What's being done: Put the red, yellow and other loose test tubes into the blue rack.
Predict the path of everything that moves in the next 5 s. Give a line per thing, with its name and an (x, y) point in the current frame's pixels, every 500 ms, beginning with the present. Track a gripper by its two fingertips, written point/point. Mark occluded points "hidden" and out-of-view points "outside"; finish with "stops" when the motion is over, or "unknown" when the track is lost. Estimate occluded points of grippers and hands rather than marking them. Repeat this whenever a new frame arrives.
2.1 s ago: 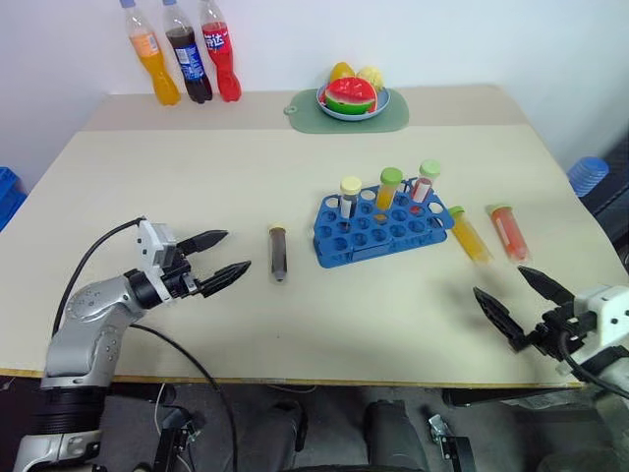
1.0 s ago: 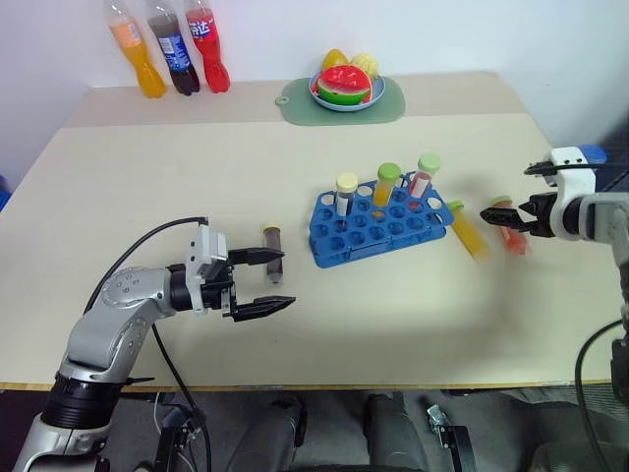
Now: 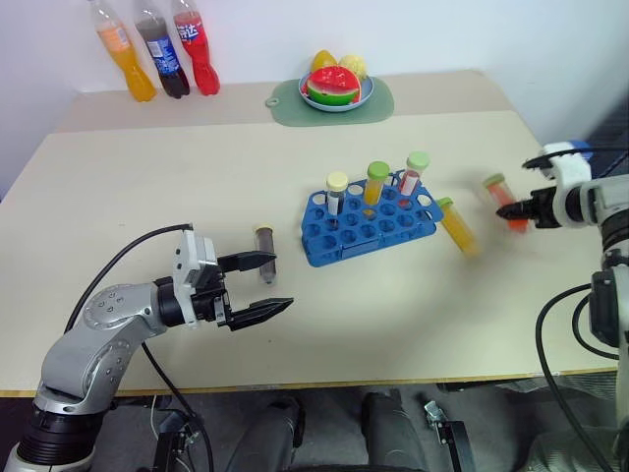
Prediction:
red test tube with light green cap: (506, 204) (459, 177) (434, 173) (419, 180) (421, 182) (405, 193) (388, 209) (396, 210) (396, 209) (401, 211) (407, 212)
yellow test tube with green cap: (458, 227) (449, 224) (450, 224) (449, 225) (446, 225) (441, 224) (435, 222) (440, 224) (439, 223) (453, 226) (475, 233)
dark test tube with cream cap: (265, 253) (262, 253) (263, 252) (262, 252) (259, 253) (255, 255) (250, 257) (255, 255) (254, 256) (257, 255) (262, 253)
blue test tube rack: (370, 219) (364, 219) (365, 219) (364, 219) (360, 219) (349, 221) (333, 223) (340, 223) (339, 223) (343, 223) (349, 223)
left gripper: (277, 256)/(294, 300) (284, 241)/(299, 283) (282, 243)/(296, 285) (279, 246)/(294, 287) (279, 243)/(295, 285) (281, 243)/(298, 285) (285, 245)/(302, 286) (293, 247)/(309, 288) (302, 250)/(316, 291) (289, 255)/(308, 297) (284, 253)/(303, 292)
right gripper: (495, 213)/(503, 208) (441, 191)/(467, 184) (417, 183)/(441, 179) (403, 188)/(426, 185) (405, 190)/(428, 187) (382, 198)/(415, 190) (353, 210)/(401, 193) (420, 229)/(461, 201) (439, 223)/(447, 220) (430, 229)/(439, 221) (465, 240)/(476, 221)

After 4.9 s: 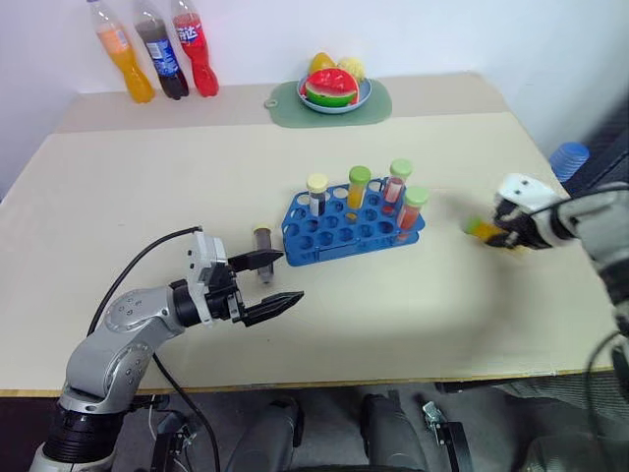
red test tube with light green cap: (410, 212) (396, 210) (395, 210) (394, 210) (396, 211) (400, 211) (404, 211) stops
yellow test tube with green cap: (494, 235) (400, 223) (349, 194) (348, 203) (356, 218) (359, 218) stops
dark test tube with cream cap: (263, 253) (255, 255) (254, 256) (253, 256) (254, 256) (258, 255) (261, 254) (260, 254) (268, 247) (298, 228) (328, 209)
blue test tube rack: (351, 223) (339, 223) (338, 223) (337, 223) (339, 223) (342, 223) stops
left gripper: (284, 253)/(304, 293) (284, 252)/(301, 289) (265, 253)/(284, 286) (260, 244)/(280, 275) (252, 227)/(275, 247) (263, 236)/(268, 246) (274, 245)/(261, 245) (274, 239)/(264, 246) (274, 228)/(278, 240) (303, 213)/(310, 223) (331, 198)/(341, 206)
right gripper: (486, 242)/(494, 224) (384, 233)/(403, 209) (335, 190)/(359, 184) (331, 201)/(356, 190) (333, 229)/(368, 197) (360, 266)/(385, 224) (387, 302)/(402, 252) (395, 307)/(409, 255) (399, 310)/(416, 260) (395, 307)/(423, 266) (392, 304)/(429, 271)

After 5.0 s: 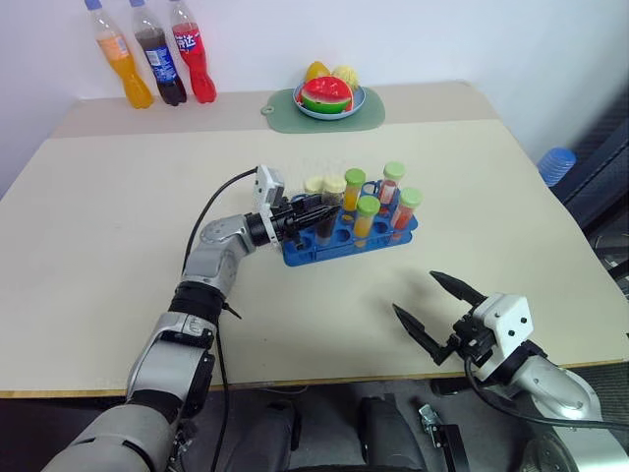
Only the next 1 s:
dark test tube with cream cap: (328, 209) (317, 221) (320, 225)
left gripper: (331, 198)/(341, 206) (319, 207)/(345, 234) (287, 213)/(307, 250)
right gripper: (392, 304)/(429, 271) (390, 297)/(429, 265) (409, 286)/(451, 260)

